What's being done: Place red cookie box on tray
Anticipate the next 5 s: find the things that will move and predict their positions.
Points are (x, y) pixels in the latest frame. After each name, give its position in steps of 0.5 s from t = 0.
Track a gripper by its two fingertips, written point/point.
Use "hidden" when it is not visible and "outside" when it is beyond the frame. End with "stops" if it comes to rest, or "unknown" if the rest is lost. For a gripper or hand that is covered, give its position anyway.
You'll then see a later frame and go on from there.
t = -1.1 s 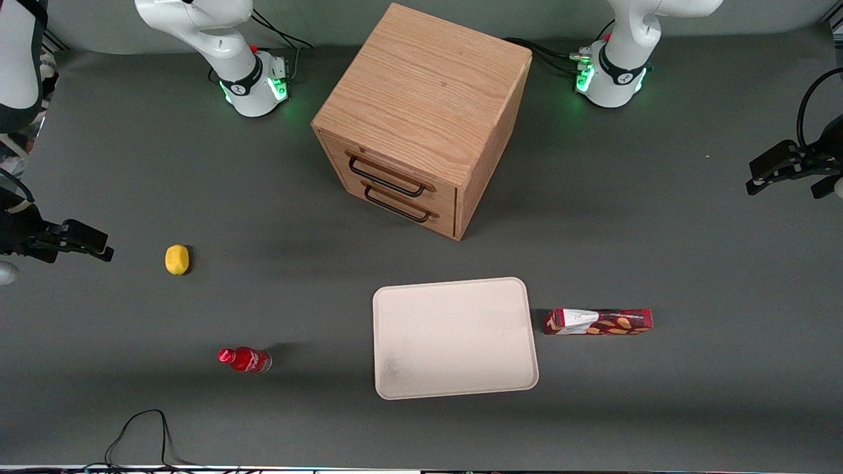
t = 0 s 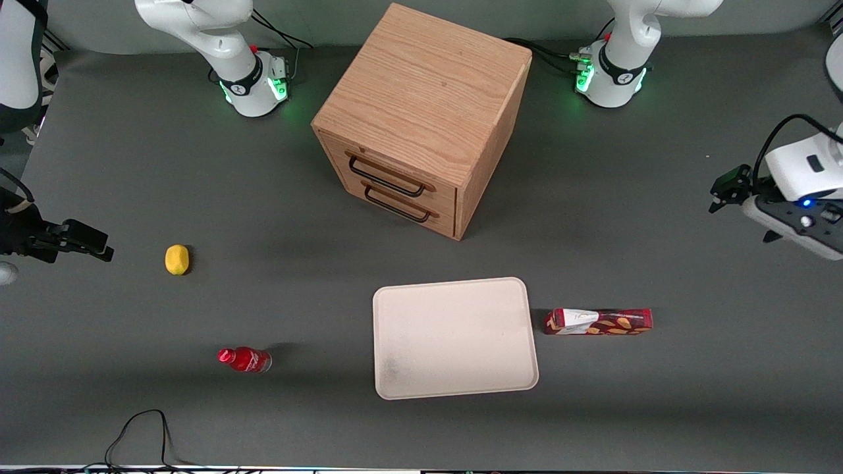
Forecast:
red cookie box: (599, 321) (599, 321) (599, 321) (599, 321) (599, 321) (601, 325) (609, 329) (635, 314) (615, 292) (532, 314) (514, 327)
gripper: (711, 211)/(760, 239) (685, 238)/(713, 278) (642, 271)/(659, 311) (603, 295)/(615, 333) (592, 312)/(603, 347) (594, 327)/(595, 334) (600, 328)/(601, 332) (640, 307)/(643, 311) (606, 291)/(610, 292) (521, 317)/(525, 317) (509, 329)/(512, 329)

